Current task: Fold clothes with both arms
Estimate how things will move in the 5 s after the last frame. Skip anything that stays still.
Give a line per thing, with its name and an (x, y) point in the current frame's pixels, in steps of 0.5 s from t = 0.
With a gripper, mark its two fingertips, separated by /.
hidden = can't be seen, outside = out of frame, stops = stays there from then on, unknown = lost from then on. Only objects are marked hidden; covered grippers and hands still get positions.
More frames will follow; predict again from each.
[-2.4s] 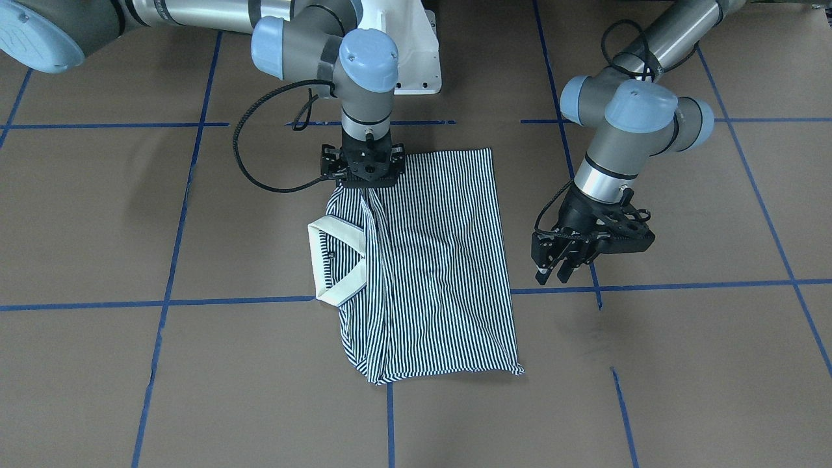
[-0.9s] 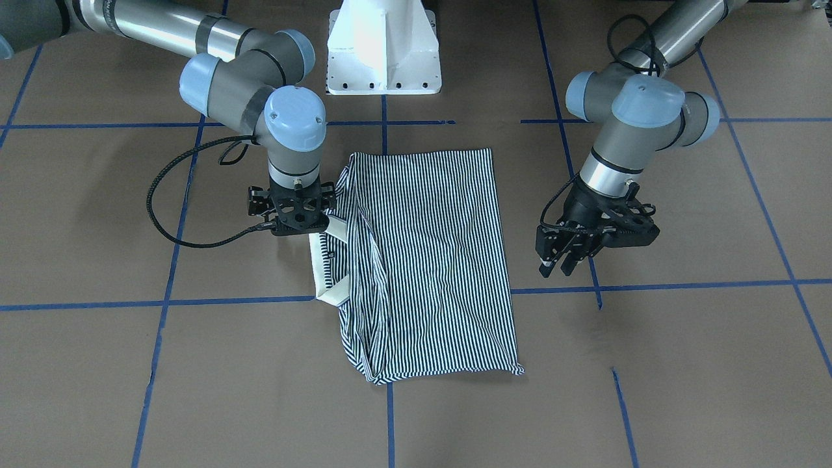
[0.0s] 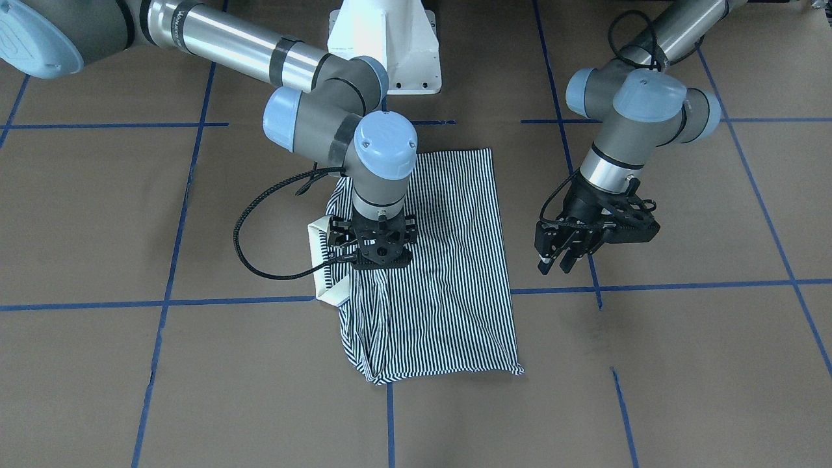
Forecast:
robot's left gripper: (561, 272)/(541, 273) (560, 271)/(539, 272) (559, 269)/(538, 270) (560, 264)/(539, 265) (563, 260)/(542, 261) stops
robot's right gripper: (393, 248)/(346, 250) (388, 255)/(343, 257) (338, 265)/(291, 269) (310, 266)/(261, 272) (367, 290)/(316, 291) (386, 317)/(337, 316) (373, 328)/(324, 326) (347, 340)/(296, 340) (357, 277)/(307, 270) (369, 202)/(335, 187) (368, 183)/(342, 168)

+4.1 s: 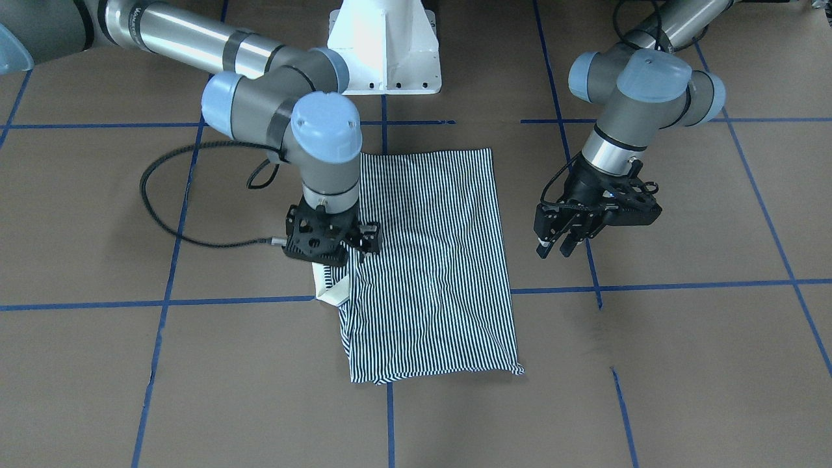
robot's left gripper: (562, 257)/(540, 257) (562, 256)/(540, 257) (564, 253)/(542, 254) (565, 251)/(543, 252) (564, 251)/(542, 252) (564, 250)/(542, 250) (563, 250)/(541, 250) (563, 249)/(541, 249) (562, 242)/(540, 243) stops
robot's right gripper: (361, 257)/(313, 247) (370, 193)/(340, 179) (367, 183)/(341, 167) (364, 180)/(339, 165) (362, 174)/(343, 163) (357, 162)/(357, 161) (359, 159)/(359, 159) (349, 173)/(348, 173) (346, 176)/(343, 174) (356, 176)/(338, 165) (358, 174)/(340, 163)

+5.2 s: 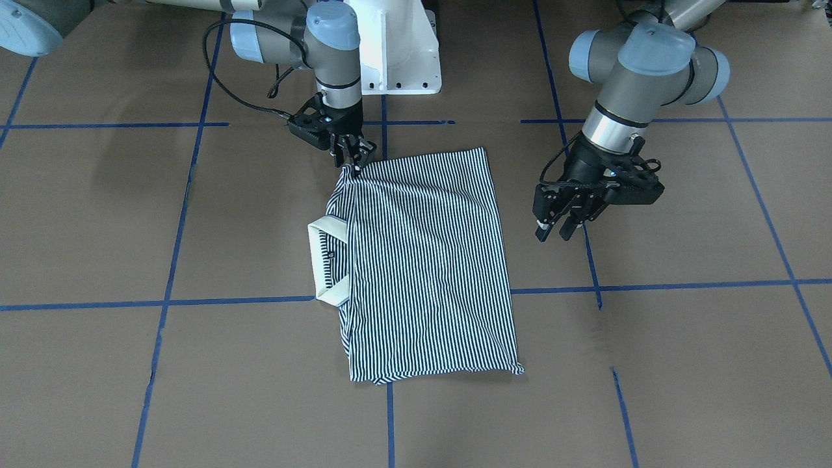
striped shirt with white collar: (419, 268) (419, 268) (418, 267) (417, 265) (416, 264) (416, 263) (414, 259) (412, 255) (405, 230) (395, 191) (396, 213)
robot's left gripper: (561, 240)/(539, 241) (561, 240)/(539, 240) (557, 237)/(535, 238) (515, 196)/(494, 198) (487, 155)/(468, 158) (479, 148)/(462, 151) (474, 147)/(464, 149) (466, 144)/(465, 144) (454, 81)/(453, 81) (451, 71)/(450, 70) (458, 123)/(457, 123)
robot's right gripper: (357, 175)/(341, 165) (353, 173)/(349, 171) (352, 170)/(350, 169) (349, 158)/(348, 158) (347, 155)/(345, 154) (347, 155)/(345, 154) (347, 154)/(346, 154) (346, 153)/(345, 153) (329, 102)/(327, 101) (322, 117)/(321, 116) (344, 183)/(343, 182)

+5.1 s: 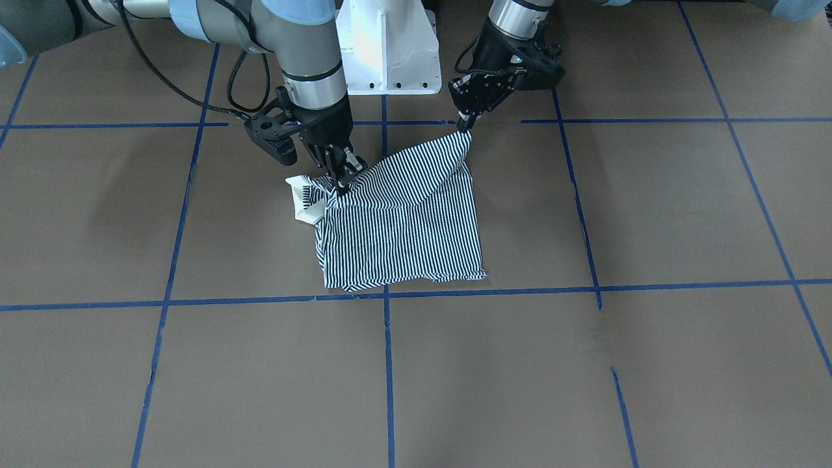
striped shirt with white collar: (397, 218) (399, 232) (399, 238) (398, 243) stops
robot's left gripper: (462, 131)/(461, 131) (475, 183)/(474, 184) (501, 281)/(496, 283) (534, 295)/(499, 300) (576, 274)/(552, 272) (762, 265)/(724, 254) outside outside outside outside outside
robot's right gripper: (343, 192)/(342, 191) (345, 229)/(344, 228) (344, 300)/(337, 294) (330, 335)/(295, 306) (221, 314)/(176, 295) (15, 299)/outside outside outside outside outside outside

